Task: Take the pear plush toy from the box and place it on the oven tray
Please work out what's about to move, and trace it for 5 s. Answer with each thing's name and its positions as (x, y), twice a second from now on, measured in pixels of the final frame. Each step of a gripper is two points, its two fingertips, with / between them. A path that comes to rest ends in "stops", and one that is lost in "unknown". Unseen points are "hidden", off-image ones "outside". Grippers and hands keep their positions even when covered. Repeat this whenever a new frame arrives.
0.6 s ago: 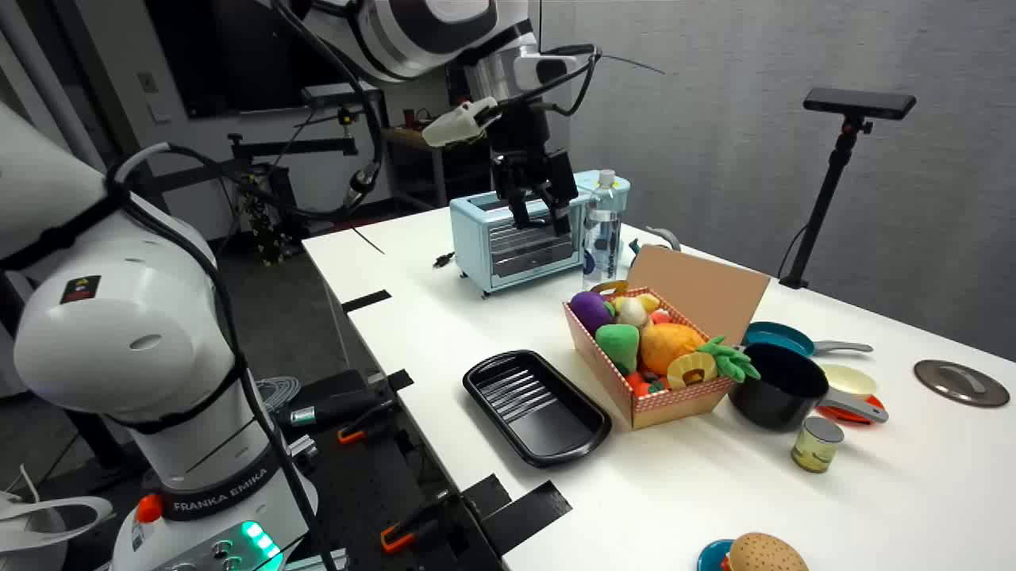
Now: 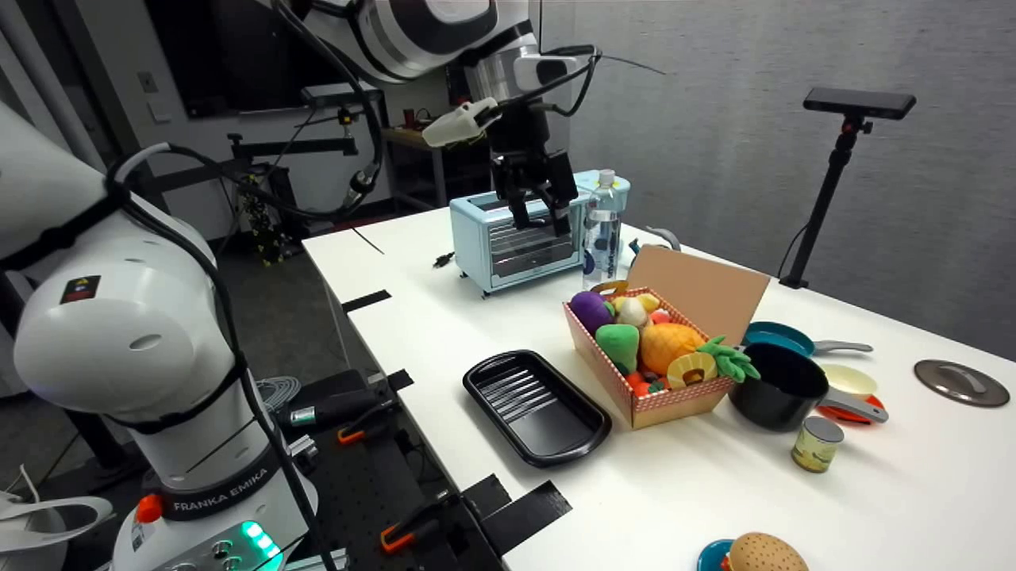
gripper: (563, 233)/(527, 228) (563, 233)/(527, 228) (563, 233)/(527, 228) (563, 233)/(527, 228) (566, 244)/(529, 237) (585, 259)/(546, 248) (604, 278)/(561, 267) (620, 293)/(574, 281) (630, 303)/(584, 290) (636, 319)/(592, 301) (633, 332)/(590, 312)

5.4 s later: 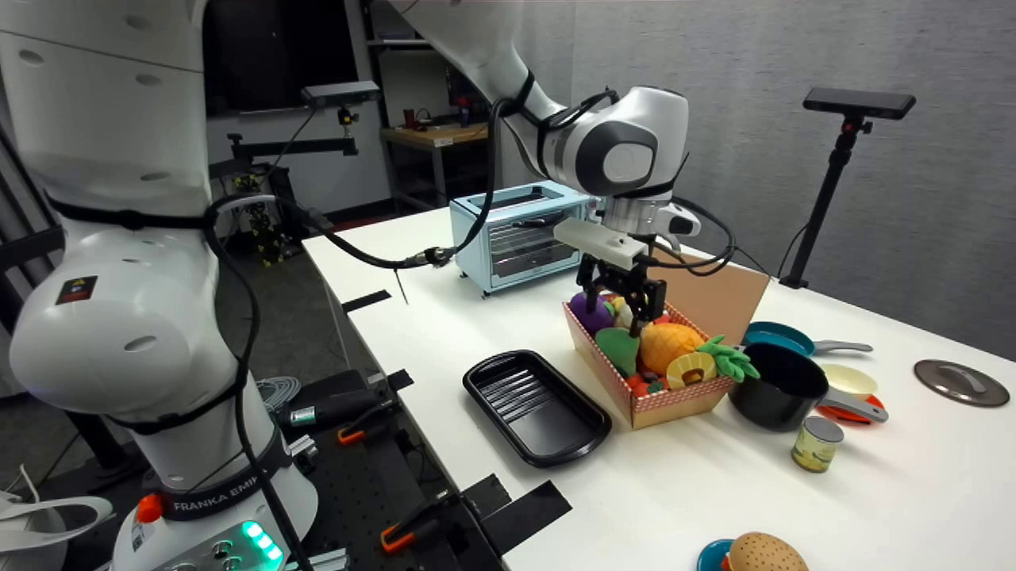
green pear plush toy: (618, 351) (620, 353) (623, 355) (615, 354) (610, 350) (610, 339) (595, 305) (569, 297) (542, 318) (519, 345) (500, 357)
gripper: (632, 336)/(591, 314) (635, 342)/(596, 316) (639, 355)/(601, 326) (632, 363)/(599, 333) (619, 357)/(606, 344) (617, 347)/(611, 342) (606, 308)/(600, 303) (577, 294)/(571, 289) (550, 322)/(543, 317) (527, 351)/(521, 346) (518, 366)/(495, 345)

